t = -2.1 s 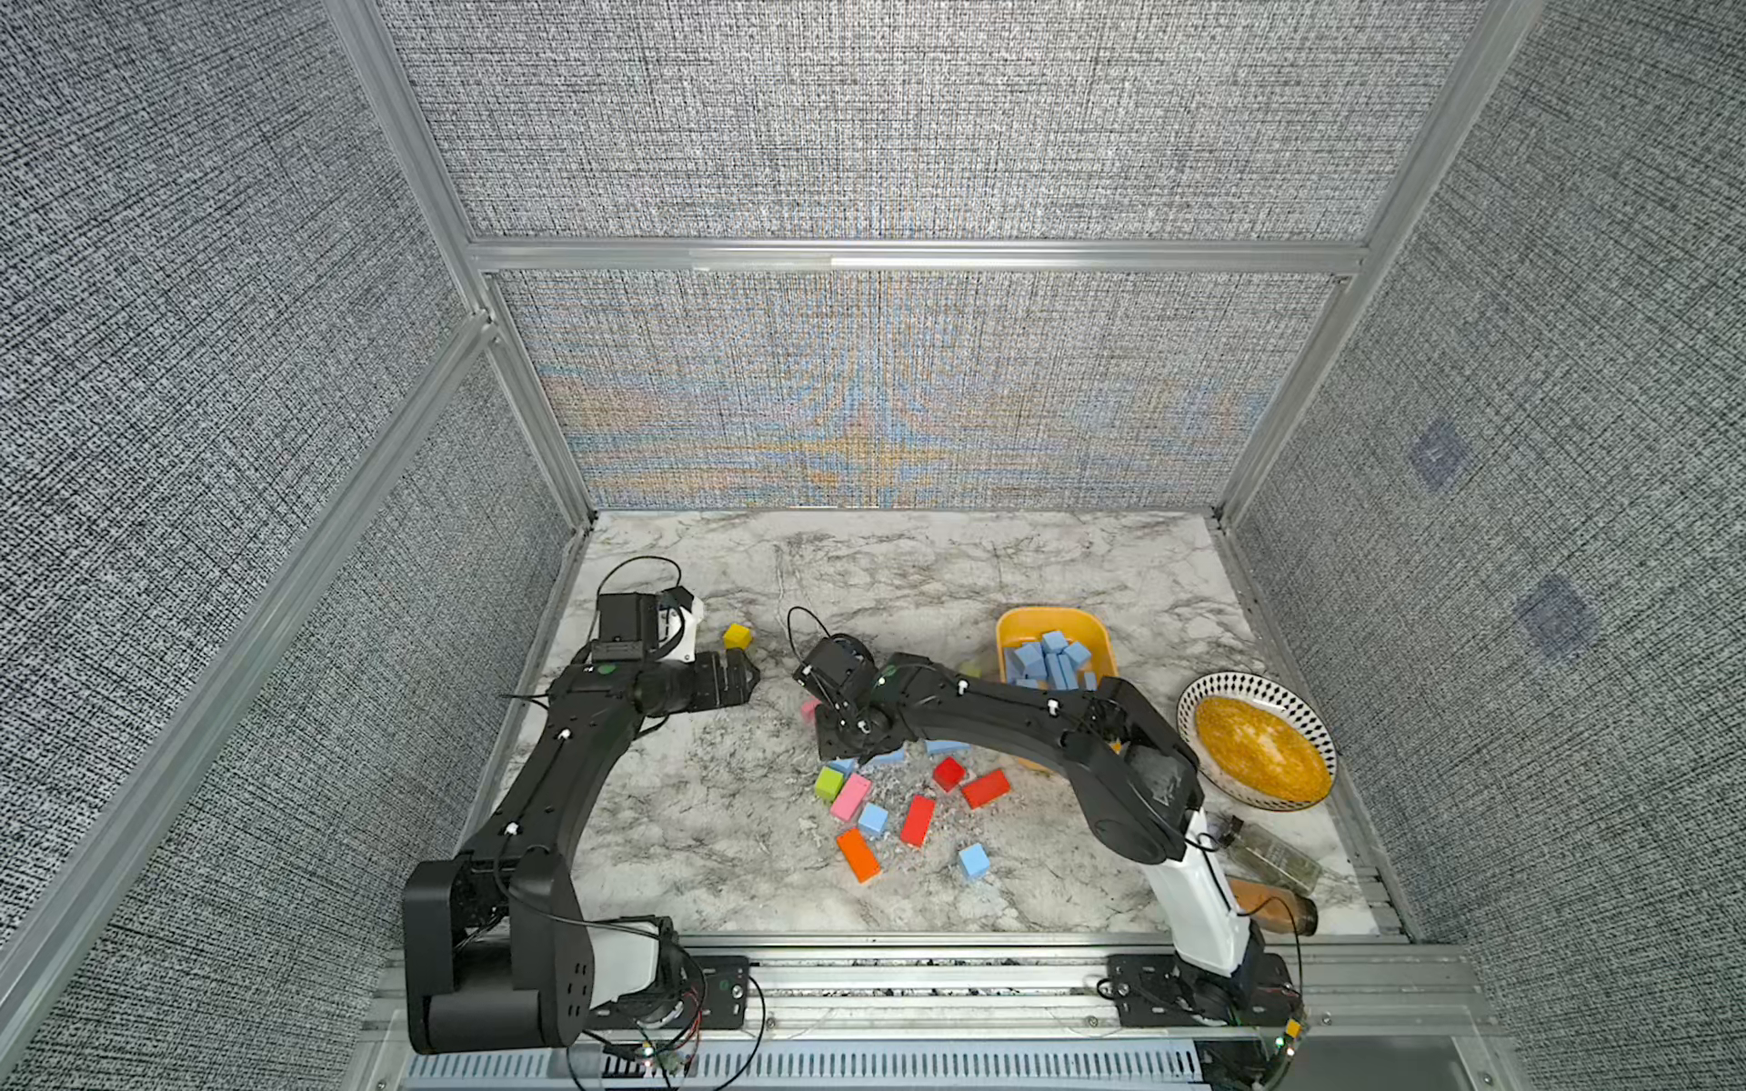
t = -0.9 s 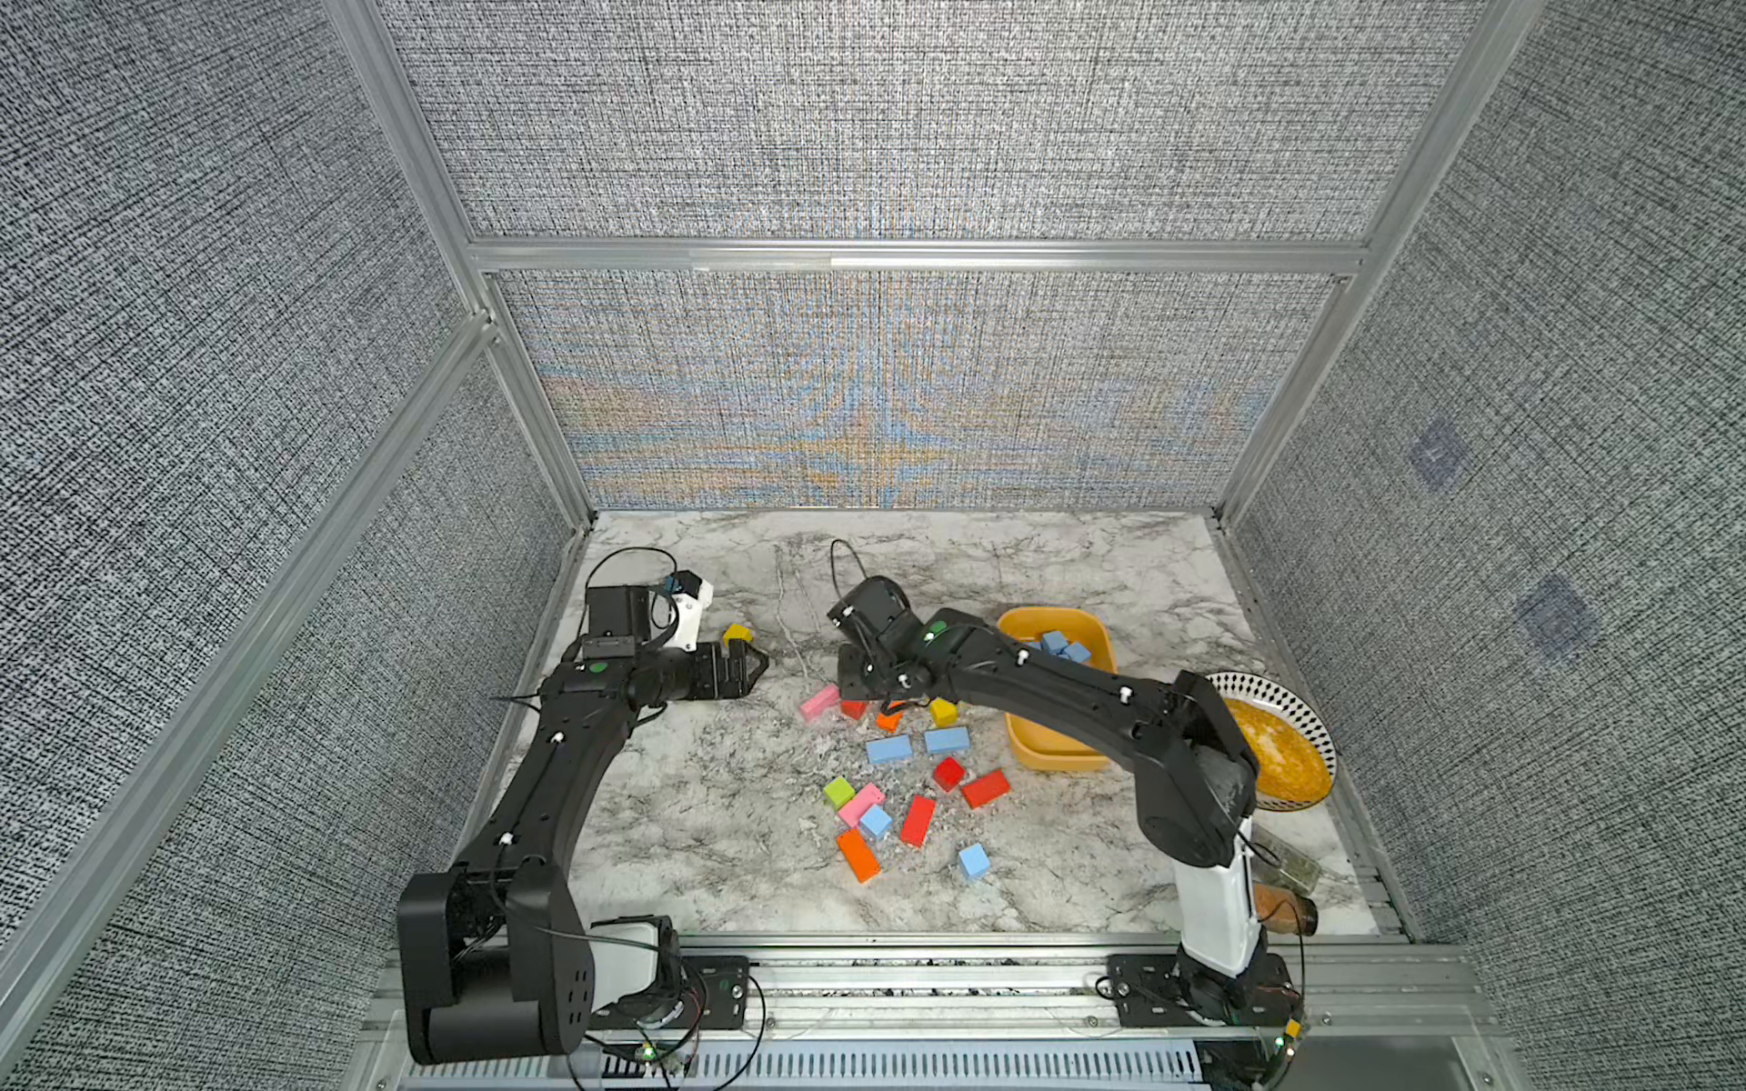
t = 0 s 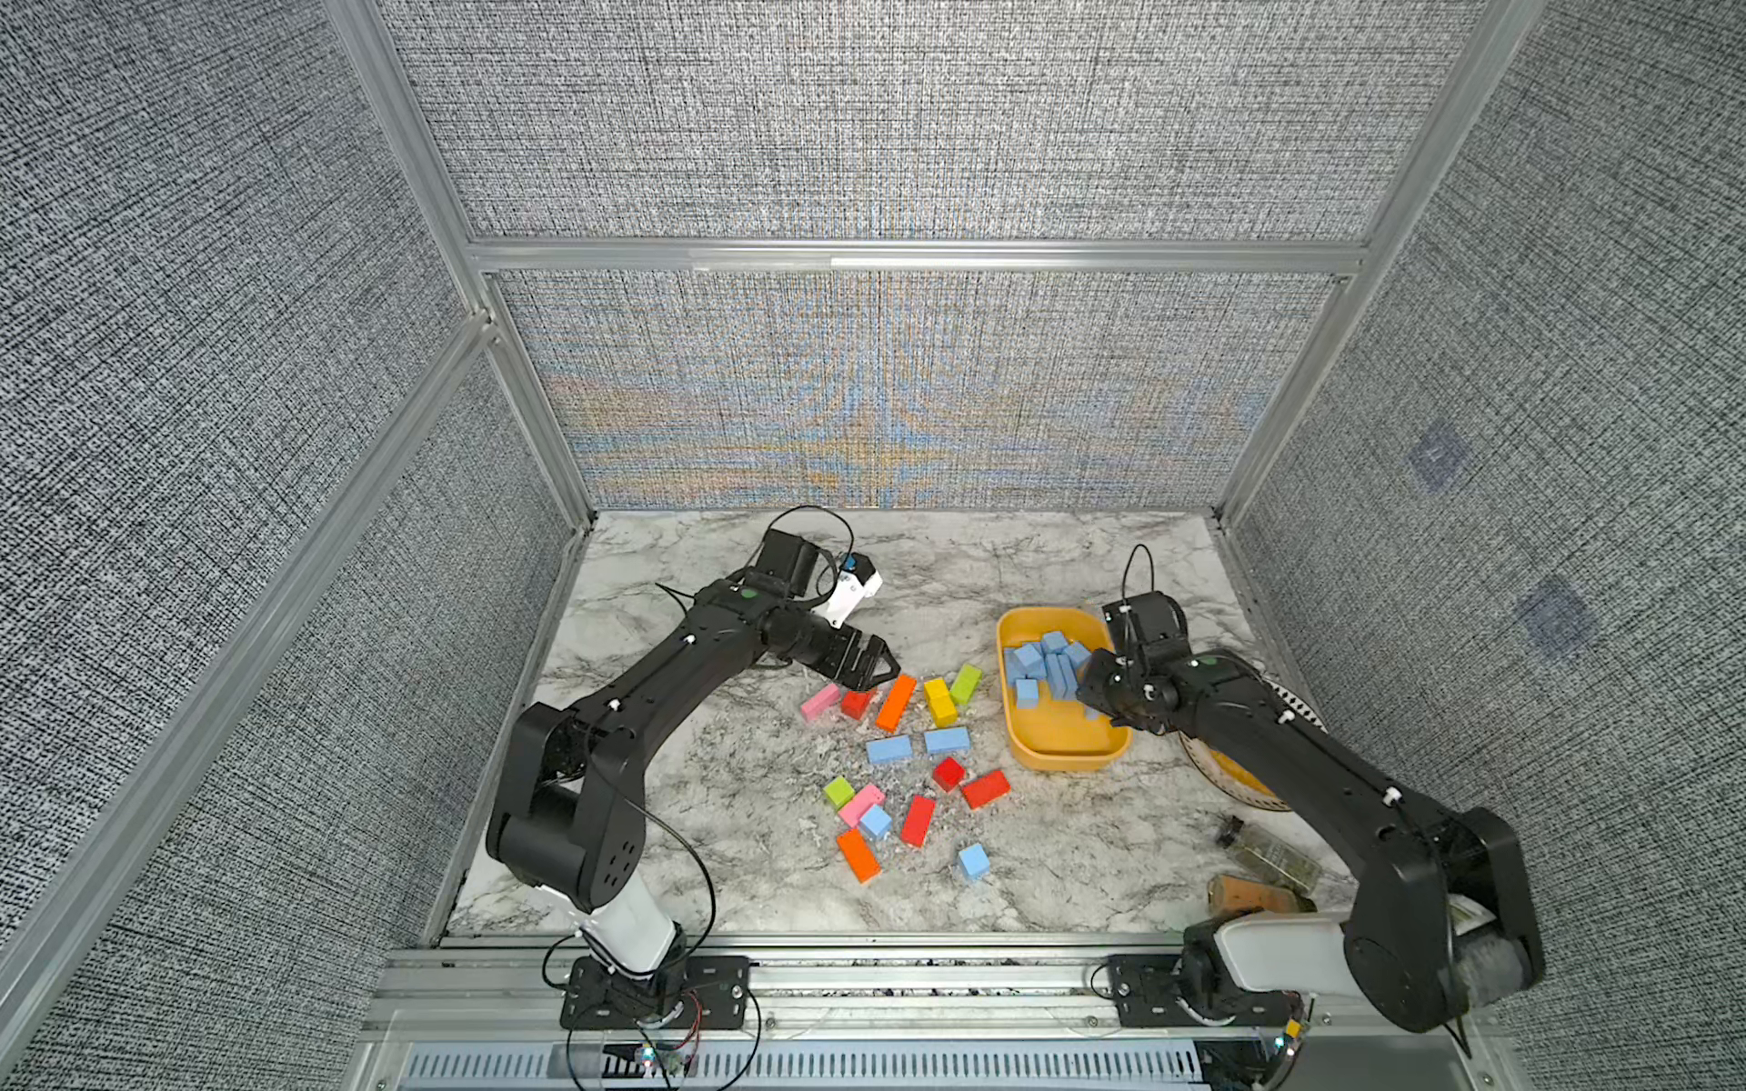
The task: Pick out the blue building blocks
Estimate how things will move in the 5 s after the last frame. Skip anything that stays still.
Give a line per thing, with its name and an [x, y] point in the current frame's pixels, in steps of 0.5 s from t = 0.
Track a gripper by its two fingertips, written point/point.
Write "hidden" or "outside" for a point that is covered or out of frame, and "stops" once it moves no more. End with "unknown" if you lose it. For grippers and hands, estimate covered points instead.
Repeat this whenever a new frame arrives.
long blue block: [887, 750] [887, 750] [887, 750] [887, 750] [887, 750] hidden [908, 717] [904, 676] [896, 665] [909, 654] [1000, 666]
robot's left gripper: [847, 647]/[896, 671] [851, 650]/[900, 674] [851, 648]/[899, 672] [853, 672]/[880, 714] [873, 729]/[882, 775] [879, 740]/[883, 768] [892, 718]/[895, 737] [890, 677]/[901, 692] [881, 678]/[896, 691] [878, 668]/[901, 685] [818, 656]/[873, 692]
robot's right gripper: [1084, 685]/[1110, 698] [1059, 699]/[1084, 711] [1037, 676]/[1069, 689] [976, 652]/[1007, 662] [958, 666]/[986, 676] [991, 680]/[1018, 692] [1006, 657]/[1037, 666] [940, 618]/[966, 621] [884, 642]/[906, 656] [881, 646]/[889, 651] [1025, 667]/[1036, 669]

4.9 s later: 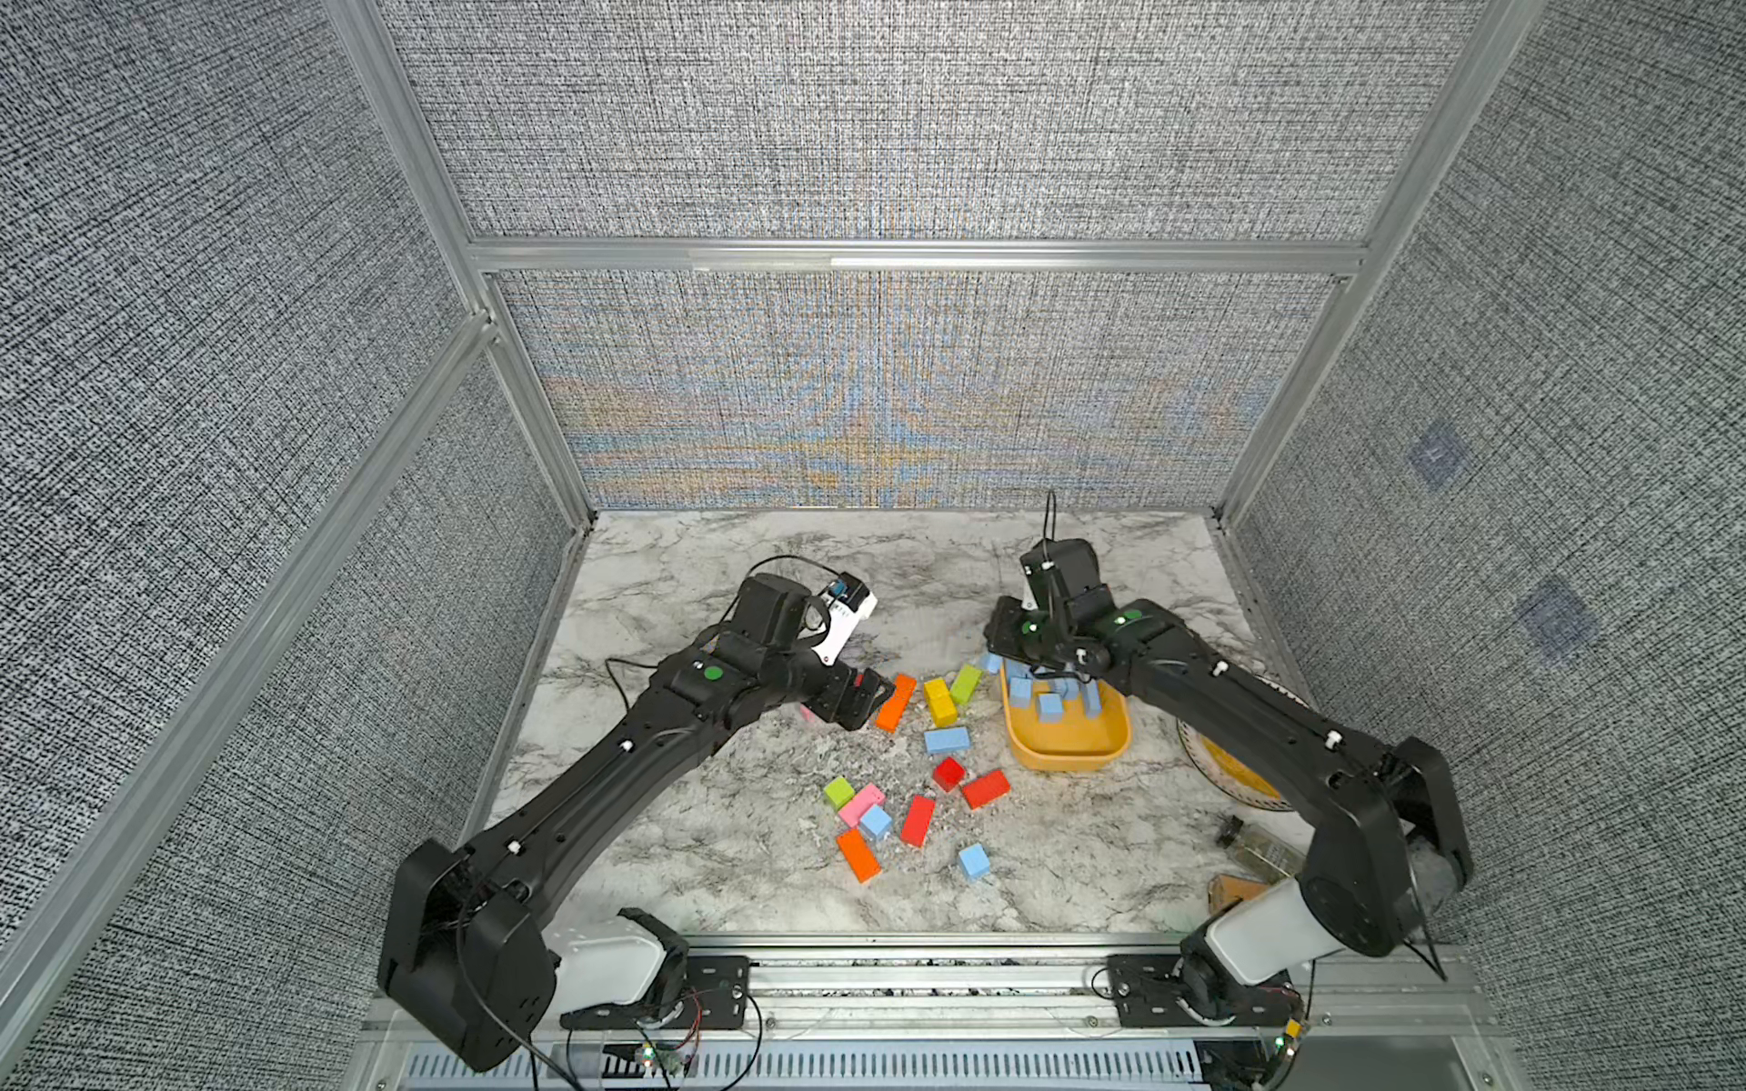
long blue block: [993, 657] [1019, 688] [1025, 720] [1026, 728] [1026, 728] [1026, 728] [1030, 728] [1043, 728] stops
robot's left gripper: [838, 653]/[890, 689] [803, 664]/[859, 702] [797, 665]/[853, 705] [785, 672]/[843, 706] [753, 679]/[815, 702] [749, 678]/[812, 700] [750, 678]/[813, 699] [752, 678]/[814, 699] [760, 672]/[820, 695] [819, 647]/[869, 676] [834, 657]/[882, 690]
robot's right gripper: [985, 632]/[995, 635] [1039, 696]/[1050, 696] [1028, 694]/[1049, 695] [988, 654]/[1016, 655] [899, 720]/[941, 719] [918, 740]/[965, 738] [922, 724]/[980, 722] [943, 740]/[999, 738] [943, 706]/[982, 706] [1071, 688]/[1107, 714] [1086, 681]/[1107, 719]

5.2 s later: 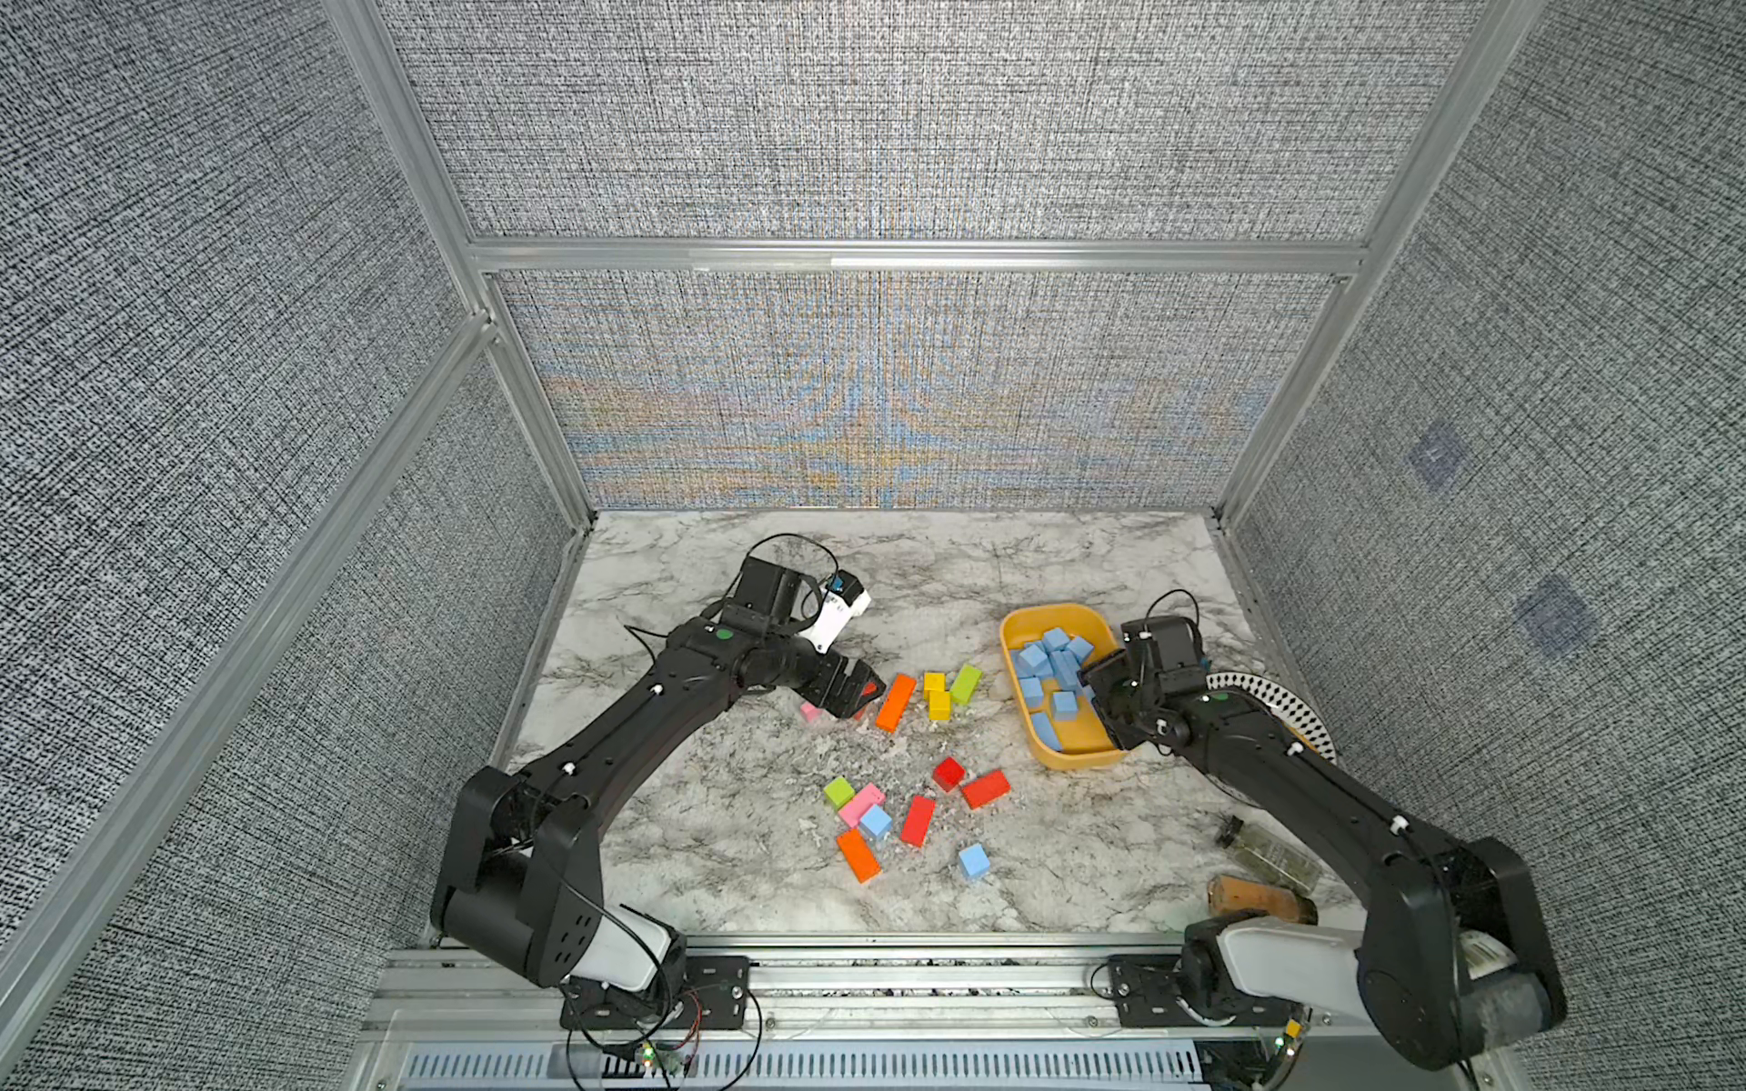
yellow plastic bin: [1072, 685] [1072, 685] [1070, 685] [1061, 685] [1029, 668] stops
long blue block: [1045, 728] [1045, 728] [1043, 728] [1037, 726] [1009, 712] [1009, 712] hidden [1009, 712] [1009, 712] hidden [1009, 712]
long blue block: hidden hidden [1095, 711] [1088, 709] [1056, 690] stops
blue cube: [1064, 704] [1058, 704] [1052, 703] [1045, 701] [1015, 685] [1015, 685] hidden [1015, 685] [1015, 685] [1015, 685] hidden
robot's left gripper: [833, 656]/[881, 689] [823, 656]/[875, 686] [762, 663]/[822, 681] [753, 662]/[814, 677] [745, 657]/[807, 671] [746, 658]/[805, 682] [757, 689]/[812, 719] [755, 696]/[811, 726] [757, 698]/[812, 728] [762, 691]/[816, 721] [802, 635]/[848, 661]
robot's right gripper: [1082, 673]/[1103, 712] [1053, 639]/[1085, 682] [972, 621]/[1018, 643] [952, 622]/[993, 642] [918, 589]/[957, 609] [908, 647]/[953, 657] [910, 815]/[964, 815] [941, 866]/[994, 869] [949, 861]/[974, 862] [937, 773]/[960, 777] [1019, 692]/[1040, 697]

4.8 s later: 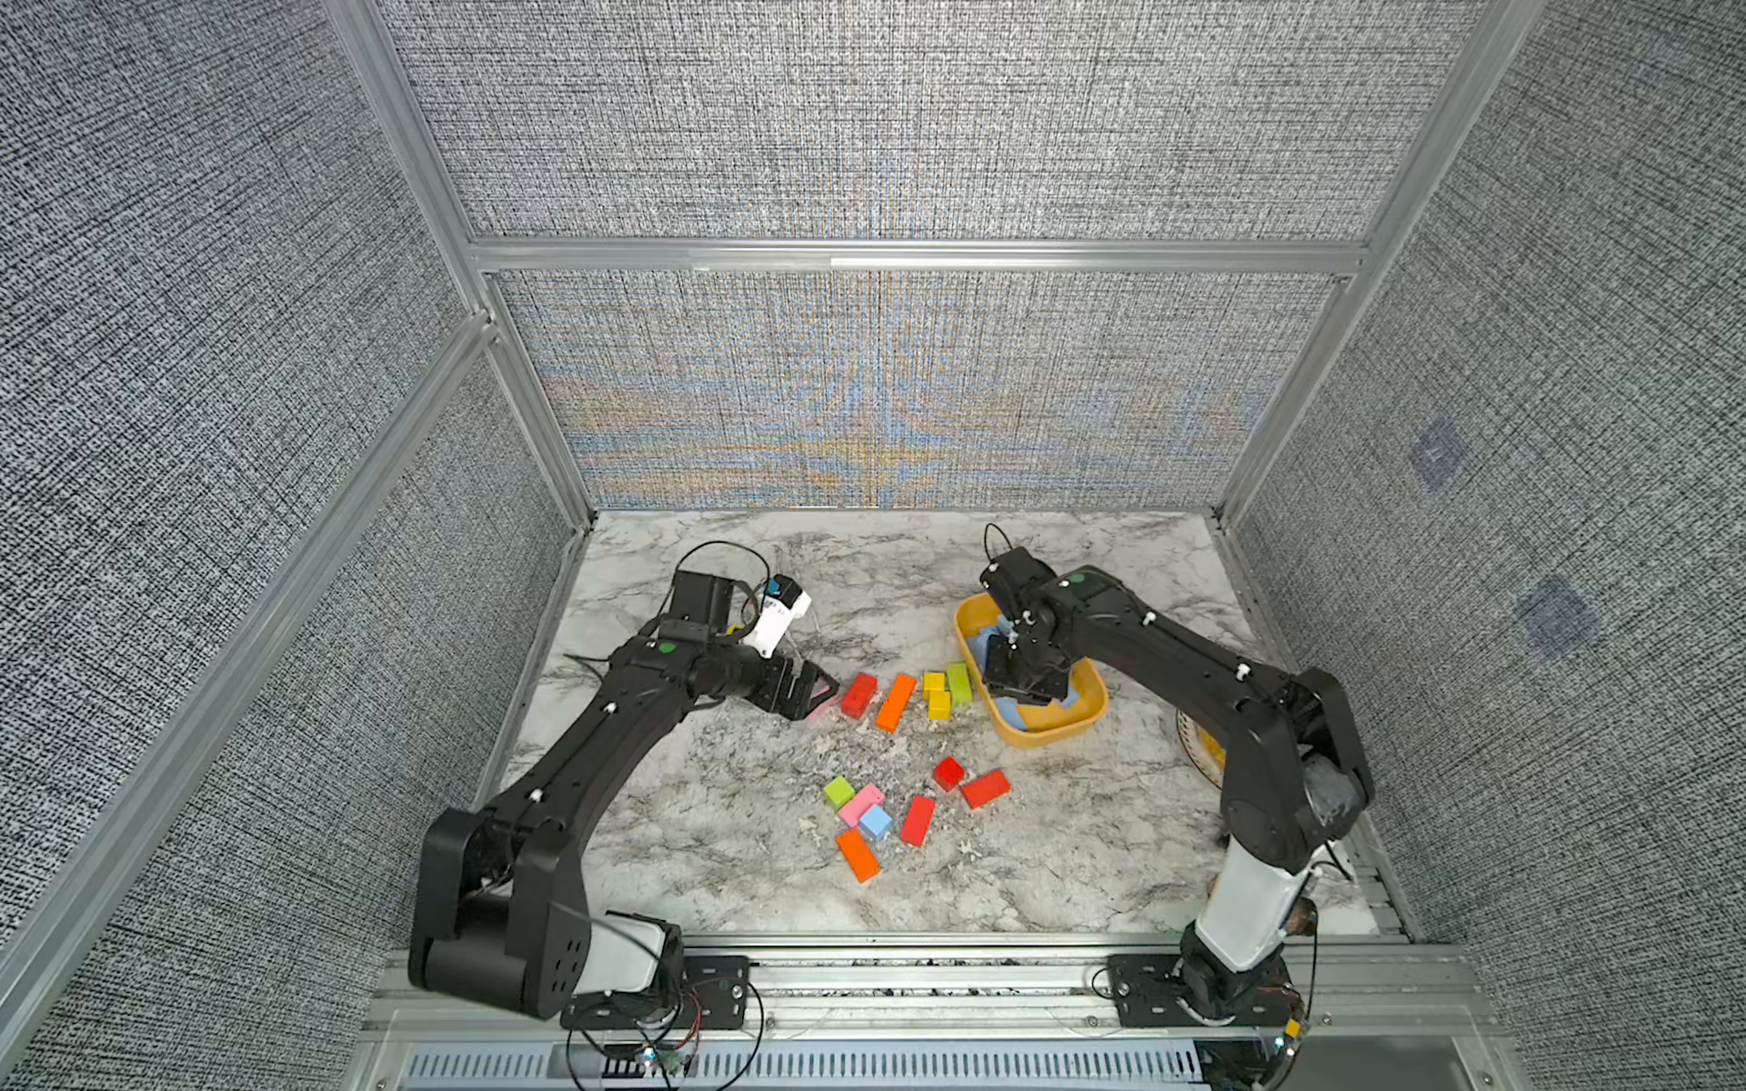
robot's left gripper: [786, 662]/[835, 688] [821, 619]/[865, 644] [801, 640]/[849, 665] [746, 688]/[806, 704] [707, 705]/[770, 701] [710, 705]/[771, 700] [709, 700]/[771, 697] [708, 698]/[770, 698] [716, 704]/[775, 705] [744, 648]/[796, 653] [811, 610]/[856, 627]
robot's right gripper: [994, 695]/[1015, 700] [1022, 691]/[1056, 699] [980, 673]/[1021, 678] [870, 790]/[914, 785] [853, 826]/[900, 821] [852, 829]/[893, 825] [861, 827]/[903, 812] [875, 817]/[896, 808] [876, 751]/[897, 749] [940, 620]/[959, 625] [1012, 634]/[1031, 641]

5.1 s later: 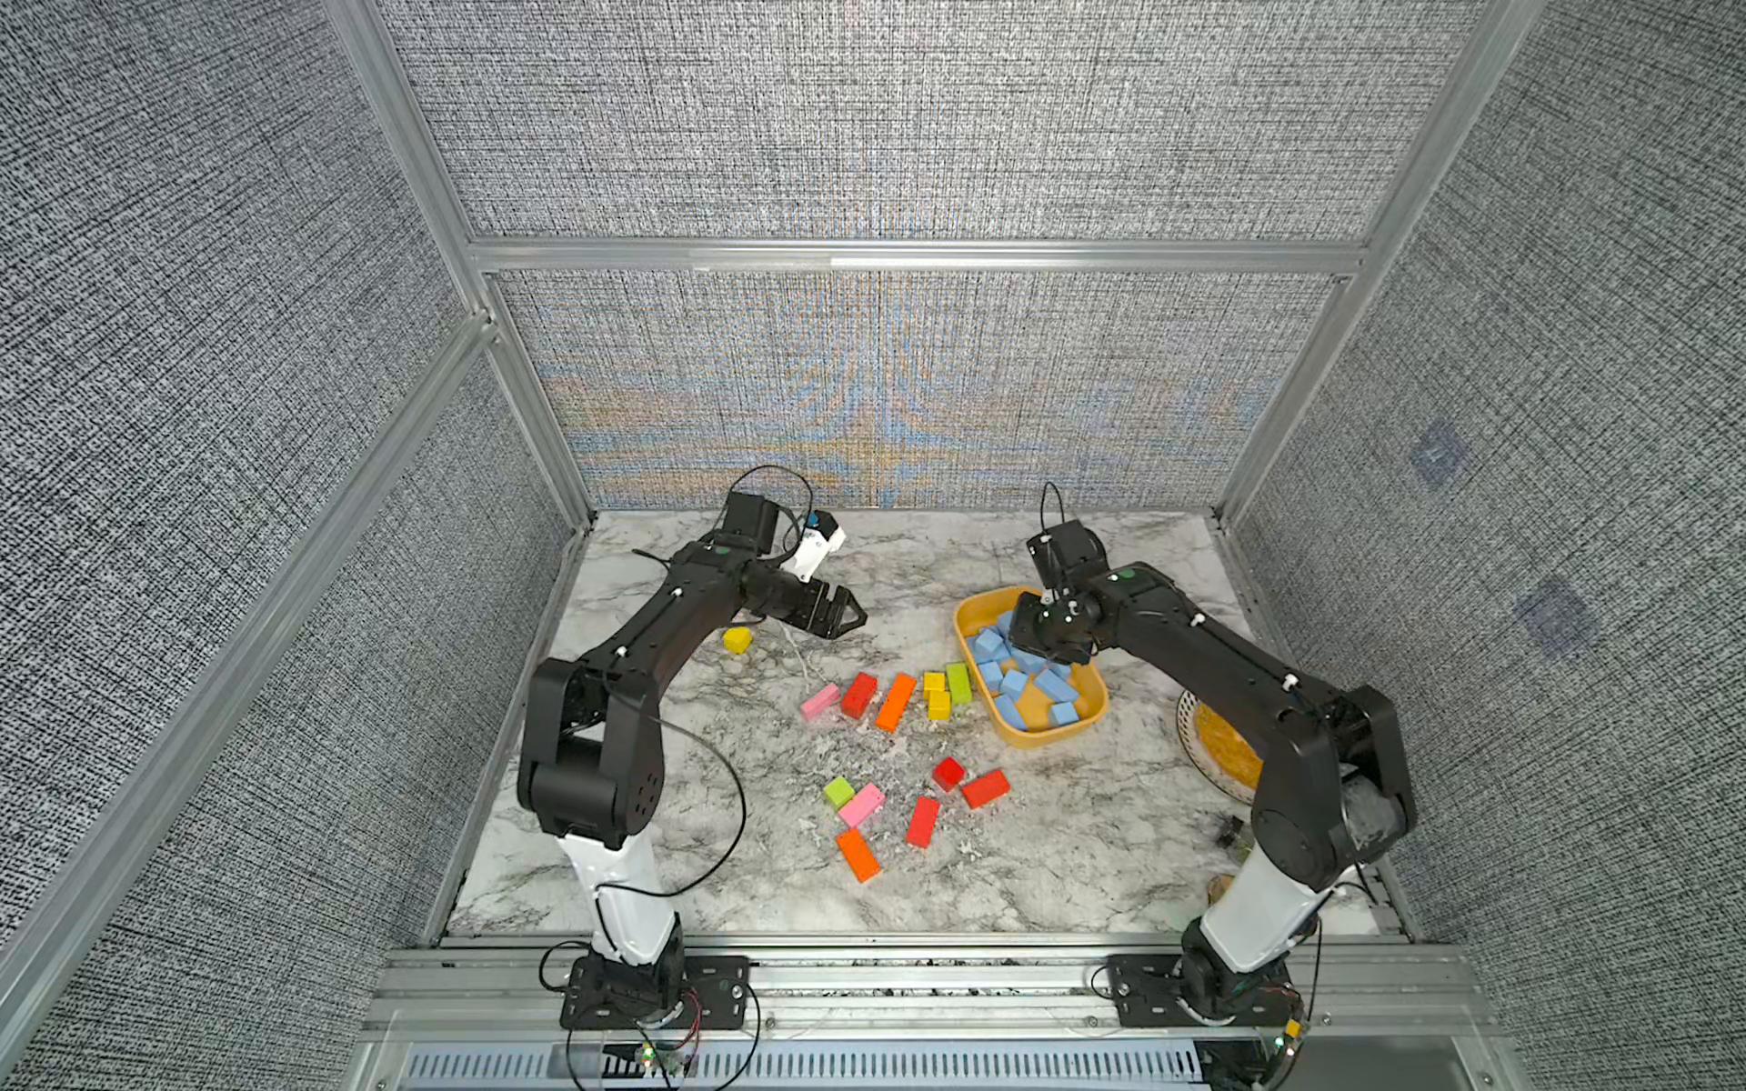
yellow plastic bin: [1029, 666] [1029, 666] [1029, 666] [1024, 663] [973, 663] stops
long blue block: [1009, 712] [1009, 712] [1009, 712] [1005, 712] [954, 712] stops
long blue block: [1056, 687] hidden [1056, 687] [1051, 687] [998, 685] stops
blue cube: [1012, 685] [1012, 684] [1012, 682] [1010, 682] [959, 680] stops
blue cube: [1064, 712] [1064, 712] [1064, 712] [1062, 712] [1011, 712] stops
blue cube: hidden hidden [1039, 709] [1037, 709] [984, 709] stops
long orange block: [895, 701] [895, 701] [895, 701] [895, 701] [866, 699] stops
yellow cube: [933, 685] [933, 685] [933, 685] [933, 685] [889, 693] stops
yellow cube: [938, 706] [938, 706] [938, 706] [938, 706] [912, 717] stops
long green block: [958, 682] [958, 682] [958, 682] [958, 682] [909, 684] stops
robot's left gripper: [820, 602]/[864, 619] [862, 582]/[902, 600] [864, 585]/[904, 602] [842, 582]/[883, 600] [825, 593]/[869, 614] [719, 600]/[782, 623] [651, 676]/[720, 679] [638, 661]/[708, 654] stops
robot's right gripper: [1017, 638]/[1037, 645] [1017, 681]/[1037, 688] [1020, 663]/[1062, 679] [1049, 632]/[1090, 651] [977, 613]/[1017, 628] [1092, 620]/[1157, 647] [1141, 633]/[1207, 661] [1165, 656]/[1234, 682] [1134, 668]/[1203, 681] [1136, 655]/[1205, 669] [1136, 654]/[1206, 668]

